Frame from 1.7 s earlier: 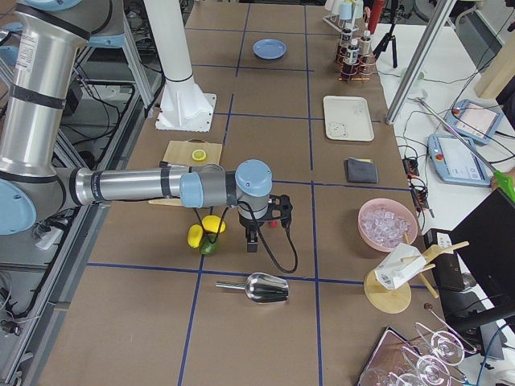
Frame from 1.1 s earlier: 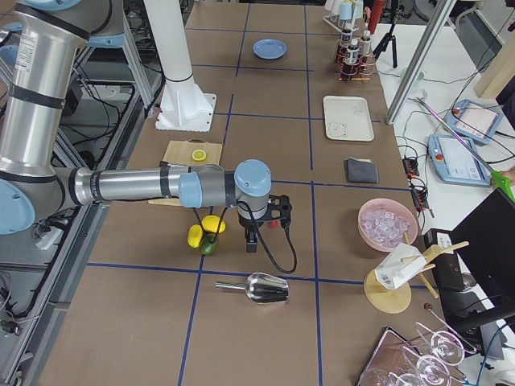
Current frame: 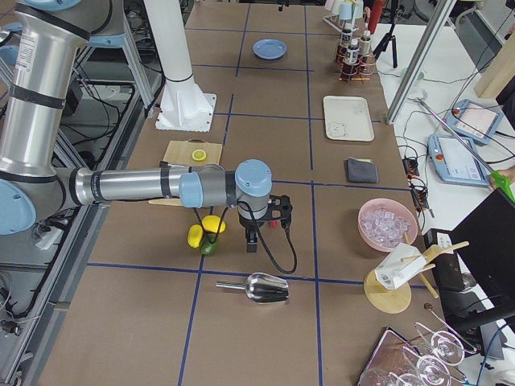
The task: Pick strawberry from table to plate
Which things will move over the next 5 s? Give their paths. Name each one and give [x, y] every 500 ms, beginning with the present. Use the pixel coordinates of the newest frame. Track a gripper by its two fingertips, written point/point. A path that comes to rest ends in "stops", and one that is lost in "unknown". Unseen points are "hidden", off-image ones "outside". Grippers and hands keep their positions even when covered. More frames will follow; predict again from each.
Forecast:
blue plate: [270, 49] [270, 49] [270, 49] [270, 49] [270, 49] [272, 52] [274, 60] [268, 86] [264, 109] stops
robot's left gripper: [285, 10]/[279, 14] [283, 28]/[278, 33] [280, 38]/[274, 43] [277, 42]/[272, 47] [275, 46]/[273, 47] [274, 46]/[274, 46] [276, 50]/[276, 50] [266, 81]/[266, 81] [261, 101]/[261, 101] stops

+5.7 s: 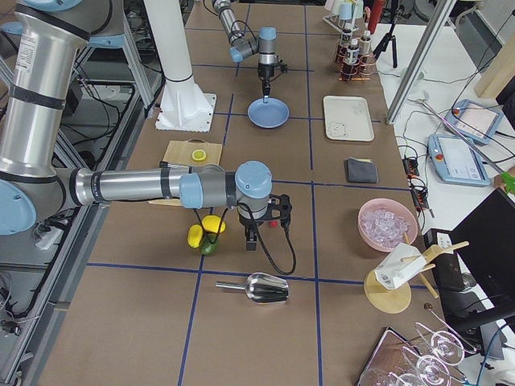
red strawberry: [273, 224] [273, 224] [273, 224] [273, 224] hidden hidden hidden hidden hidden hidden [265, 146]
robot's left gripper: [265, 104]/[265, 104] [265, 104]/[265, 104] [265, 104]/[266, 105] [268, 101]/[269, 103] [271, 90]/[272, 91] [271, 88]/[272, 89] [271, 88]/[272, 89] [271, 88]/[272, 89] [271, 88]/[272, 89] [271, 87]/[272, 88] [271, 80]/[272, 81]
robot's right gripper: [251, 218]/[251, 245] [251, 218]/[251, 244] [251, 218]/[251, 244] [251, 217]/[252, 243] [255, 207]/[257, 231] [268, 205]/[269, 226] [275, 208]/[275, 228] [273, 215]/[273, 233] [272, 217]/[273, 232] [275, 210]/[275, 218] [270, 158]/[268, 165]

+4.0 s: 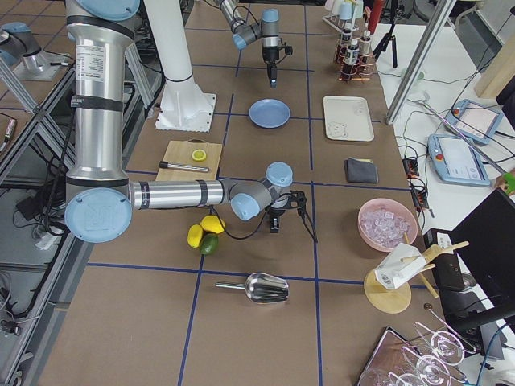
red strawberry: hidden hidden [265, 146] [263, 121] [265, 114] [267, 111] [268, 112] [268, 113] [268, 114] [268, 114] hidden
robot's left gripper: [271, 88]/[272, 89] [271, 87]/[272, 88] [271, 80]/[272, 81] [278, 61]/[279, 63] [281, 45]/[280, 48] [281, 41]/[280, 45] [281, 41]/[280, 44] [281, 41]/[280, 44] [281, 41]/[280, 44] [281, 41]/[280, 44] [280, 37]/[278, 41]
robot's right gripper: [272, 217]/[273, 232] [275, 210]/[275, 218] [270, 158]/[268, 165] [263, 117]/[261, 122] [267, 109]/[264, 114] [268, 110]/[265, 114] [269, 111]/[266, 115] [269, 113]/[266, 117] [270, 113]/[266, 118] [272, 107]/[264, 119] [271, 103]/[264, 116]

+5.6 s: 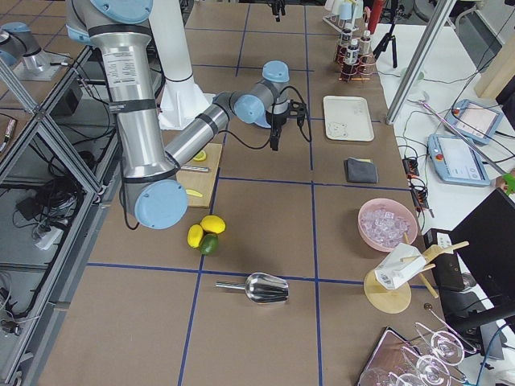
robot's left gripper: [283, 18]/[277, 24] outside/[285, 0] outside outside stops
robot's right gripper: [278, 133]/[275, 150] [280, 181]/[282, 203] [271, 219]/[275, 245] [264, 224]/[267, 251] [260, 228]/[263, 255] [260, 228]/[262, 256] [259, 230]/[262, 258] [260, 232]/[262, 259] [264, 235]/[266, 263] [267, 231]/[270, 258] [268, 226]/[272, 253]

